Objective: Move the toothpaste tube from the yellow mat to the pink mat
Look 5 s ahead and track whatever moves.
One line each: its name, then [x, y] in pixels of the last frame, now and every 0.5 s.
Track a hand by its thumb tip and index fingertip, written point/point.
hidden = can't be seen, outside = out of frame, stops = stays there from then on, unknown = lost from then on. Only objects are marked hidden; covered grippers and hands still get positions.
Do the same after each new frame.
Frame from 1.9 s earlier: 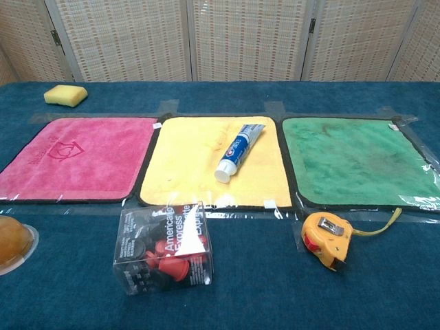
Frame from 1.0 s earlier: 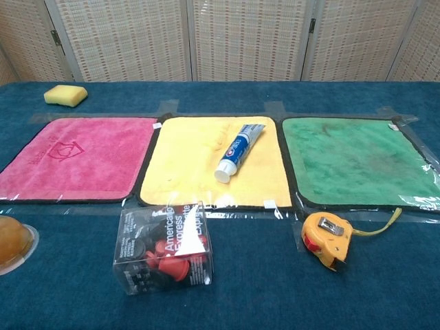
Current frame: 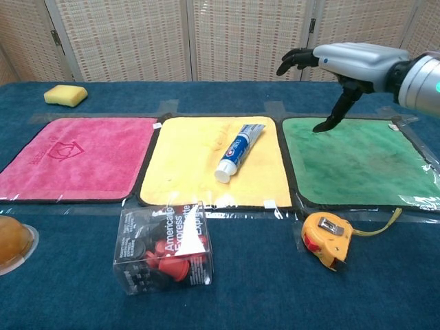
blue and white toothpaste tube: [238, 151] [238, 151] [238, 151] [234, 151] [208, 154] [198, 159] [203, 159] [201, 162] [186, 165] stops
right robot hand: [315, 130]/[278, 74] [275, 135]/[240, 80] [260, 143]/[226, 91] [248, 151]/[215, 101] [212, 157]/[174, 104] [190, 155]/[149, 98] [247, 145]/[213, 93] [242, 152]/[208, 101] [206, 154]/[172, 104] [200, 145]/[165, 90] [260, 109]/[224, 45]

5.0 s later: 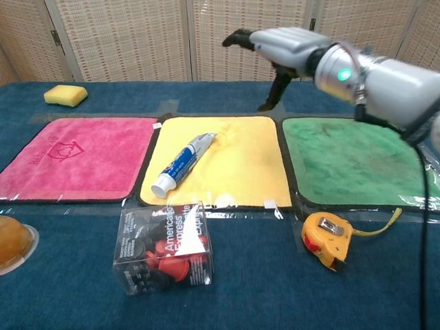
blue and white toothpaste tube: [182, 165] [182, 165] [182, 165] [182, 165] [182, 165] [182, 165] [171, 162] [145, 147] [131, 139] stops
left robot hand: outside [79, 81]/[132, 74] [127, 94]/[173, 102] [180, 128]/[213, 146] [181, 148]/[205, 165] [182, 159]/[201, 174] [167, 155]/[183, 169] [129, 146]/[146, 159] [104, 129]/[122, 145] [130, 108]/[150, 117] [155, 114]/[177, 118]
right robot hand: [260, 109]/[224, 45] [384, 106]/[345, 21] [438, 109]/[400, 17] [439, 115]/[410, 22] [439, 121]/[414, 30] [439, 124]/[421, 33] [439, 122]/[428, 31] [439, 118]/[429, 26] [439, 114]/[430, 23] [439, 113]/[432, 22] outside

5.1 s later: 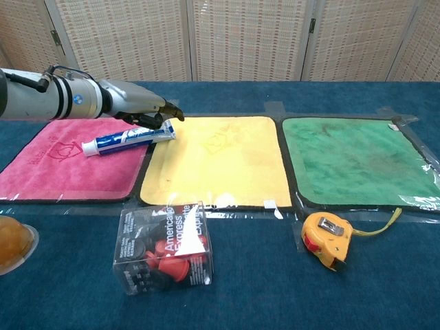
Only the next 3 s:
blue and white toothpaste tube: [130, 138] [127, 139] [110, 144] [98, 149] stops
left robot hand: [159, 116]/[182, 120] [157, 121]/[172, 130] [146, 123]/[154, 137] [131, 108]/[139, 120] [92, 62]/[109, 70] [17, 46]/[43, 49] outside

